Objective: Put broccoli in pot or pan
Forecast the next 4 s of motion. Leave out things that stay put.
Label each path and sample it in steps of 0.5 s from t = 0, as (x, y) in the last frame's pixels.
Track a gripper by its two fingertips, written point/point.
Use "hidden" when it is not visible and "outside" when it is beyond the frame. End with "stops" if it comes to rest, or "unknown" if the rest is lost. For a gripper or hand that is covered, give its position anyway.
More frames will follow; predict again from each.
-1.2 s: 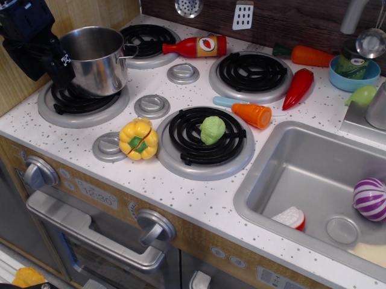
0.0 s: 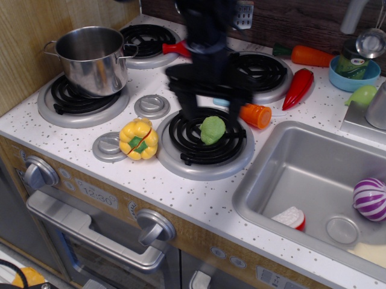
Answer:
green toy broccoli: (212, 130) (212, 130) (210, 124) (208, 117) (189, 100) (146, 67) (102, 34) hidden hidden
black robot gripper: (191, 119)/(233, 124) (201, 135)/(241, 141) (199, 133)/(236, 138) (194, 126)/(227, 131) (175, 109)/(203, 114) (133, 77)/(159, 84) (92, 44)/(114, 53) (72, 32)/(96, 44) (68, 32)/(96, 46)

